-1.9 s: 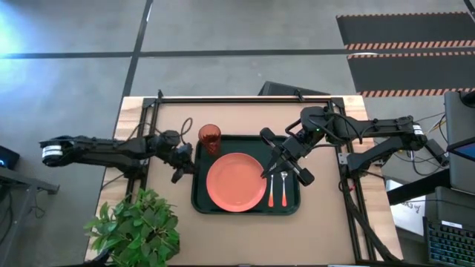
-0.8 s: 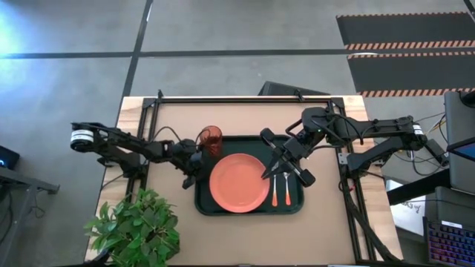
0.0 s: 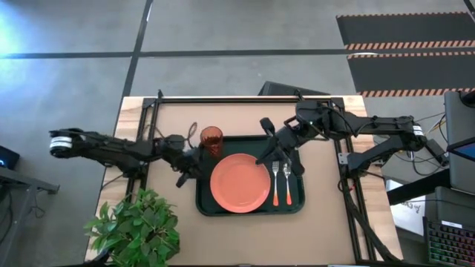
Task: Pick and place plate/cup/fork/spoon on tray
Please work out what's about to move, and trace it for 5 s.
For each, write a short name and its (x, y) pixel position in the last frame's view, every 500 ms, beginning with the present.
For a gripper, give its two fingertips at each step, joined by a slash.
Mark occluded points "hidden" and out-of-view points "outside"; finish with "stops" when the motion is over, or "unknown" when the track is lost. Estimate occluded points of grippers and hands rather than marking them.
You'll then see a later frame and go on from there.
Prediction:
robot's left gripper: (208, 178)/(208, 178) (191, 166)/(191, 166) (175, 162)/(175, 162) (170, 156)/(170, 156) (174, 161)/(174, 161) (180, 164)/(180, 164) (185, 163)/(185, 163) (187, 161)/(187, 161) (187, 162)/(187, 162) (188, 162)/(188, 162) (182, 158)/(182, 158)
robot's right gripper: (260, 160)/(260, 160) (261, 147)/(261, 147) (291, 143)/(291, 142) (309, 137)/(309, 137) (312, 149)/(312, 149) (304, 154)/(304, 154) (299, 148)/(299, 148) (299, 149)/(299, 149) (298, 149)/(298, 149) (299, 145)/(299, 145) (302, 138)/(302, 138)

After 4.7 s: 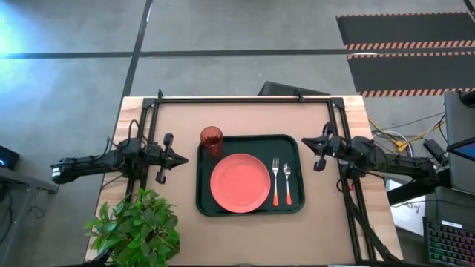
robot's left gripper: (187, 161)/(187, 161) (180, 155)/(180, 155) (179, 153)/(179, 153) (177, 155)/(177, 155) (177, 156)/(177, 156) (177, 156)/(177, 156) (178, 156)/(178, 156) (178, 157)/(178, 157) (178, 157)/(178, 157) (179, 158)/(179, 158) (195, 150)/(195, 150)
robot's right gripper: (300, 141)/(300, 141) (299, 130)/(299, 130) (283, 119)/(283, 119) (281, 118)/(281, 118) (269, 120)/(269, 120) (267, 129)/(267, 129) (265, 133)/(265, 133) (265, 133)/(265, 133) (262, 123)/(262, 123) (261, 118)/(261, 118) (261, 117)/(261, 117)

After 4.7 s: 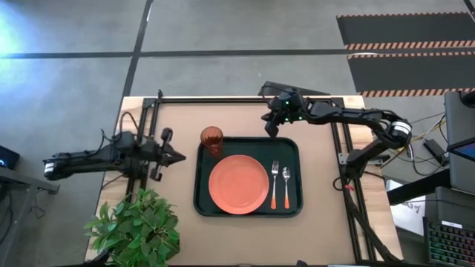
robot's left gripper: (185, 158)/(185, 158) (199, 140)/(199, 140) (199, 121)/(199, 121) (211, 125)/(211, 125) (218, 127)/(218, 127) (218, 132)/(218, 132) (220, 137)/(220, 137) (220, 139)/(220, 139) (216, 130)/(216, 130) (200, 120)/(200, 120) (195, 122)/(195, 122)
robot's right gripper: (262, 116)/(262, 116) (261, 118)/(261, 118) (270, 120)/(270, 120) (269, 143)/(269, 143) (272, 158)/(272, 158) (272, 159)/(272, 159) (272, 159)/(272, 159) (272, 159)/(272, 159) (272, 160)/(272, 160) (274, 138)/(274, 138) (276, 122)/(276, 122)

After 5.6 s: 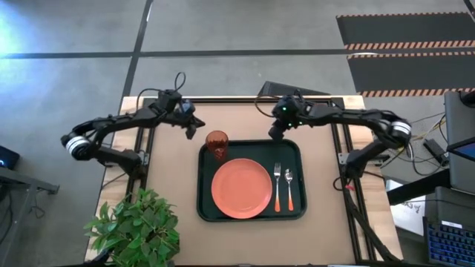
robot's left gripper: (205, 123)/(205, 123) (206, 130)/(206, 130) (208, 133)/(208, 133) (209, 137)/(209, 137) (211, 139)/(211, 139) (211, 141)/(211, 141) (211, 139)/(211, 139) (214, 142)/(214, 142) (214, 140)/(214, 140) (215, 144)/(215, 144) (215, 146)/(215, 146)
robot's right gripper: (273, 123)/(273, 123) (267, 132)/(267, 132) (270, 136)/(270, 136) (269, 139)/(269, 139) (270, 139)/(270, 139) (270, 139)/(270, 139) (268, 137)/(268, 137) (268, 130)/(268, 129) (268, 139)/(268, 139) (267, 138)/(267, 138) (273, 138)/(273, 138)

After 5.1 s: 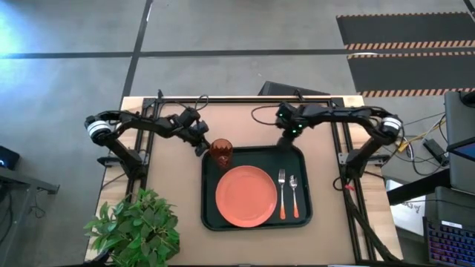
dark green tray: (255, 188) (255, 188) (255, 188) (255, 188) (255, 188) (255, 188) (254, 188) (250, 188) (247, 189) (244, 190) (241, 191)
coral plate: (246, 197) (246, 197) (246, 197) (246, 197) (246, 197) (246, 197) (245, 197) (241, 197) (237, 198) (234, 198) (232, 199)
red translucent cup: (221, 153) (221, 153) (221, 153) (221, 153) (221, 153) (221, 153) (220, 153) (214, 155) (211, 156) (208, 156) (206, 156)
orange-handled fork: (282, 194) (282, 194) (282, 194) (282, 194) (282, 194) (282, 194) (281, 194) (276, 192) (273, 194) (270, 195) (268, 196)
orange-handled spoon: (295, 196) (295, 196) (295, 196) (295, 196) (295, 196) (295, 196) (293, 196) (289, 194) (286, 196) (283, 198) (281, 198)
robot's left gripper: (214, 147)/(214, 147) (214, 147)/(214, 147) (208, 142)/(208, 142) (204, 140)/(204, 140) (204, 140)/(204, 140) (204, 141)/(204, 141) (204, 141)/(204, 141) (204, 141)/(204, 141) (200, 145)/(200, 145) (200, 144)/(200, 144) (197, 150)/(197, 150)
robot's right gripper: (282, 137)/(282, 137) (300, 138)/(300, 138) (309, 149)/(309, 149) (305, 154)/(305, 154) (303, 158)/(303, 158) (305, 155)/(305, 155) (305, 161)/(305, 161) (296, 159)/(296, 159) (296, 170)/(296, 170) (293, 175)/(293, 175) (294, 163)/(294, 163)

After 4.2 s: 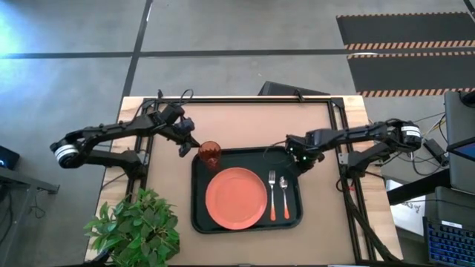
dark green tray: (246, 190) (242, 190) (241, 191) (241, 190) (239, 188) (238, 187) (237, 186) (237, 186) (237, 186) (240, 184) (242, 181)
coral plate: (236, 198) (233, 199) (232, 199) (232, 198) (230, 196) (228, 195) (227, 194) (227, 194) (227, 194) (231, 191) (233, 189)
orange-handled spoon: (285, 197) (282, 198) (281, 198) (280, 198) (279, 198) (277, 198) (275, 197) (275, 197) (275, 197) (279, 192) (281, 188)
robot's left gripper: (200, 145)/(200, 145) (198, 146)/(198, 146) (196, 157)/(196, 157) (200, 156)/(200, 156) (200, 153)/(200, 153) (200, 148)/(200, 148) stops
robot's right gripper: (296, 173)/(296, 173) (297, 173)/(297, 173) (294, 157)/(294, 157) (295, 150)/(295, 150) (294, 150)/(294, 150) (292, 151)/(292, 150) (283, 166)/(283, 166) (280, 157)/(280, 157) (281, 159)/(281, 159) (281, 149)/(282, 149) (281, 151)/(281, 151)

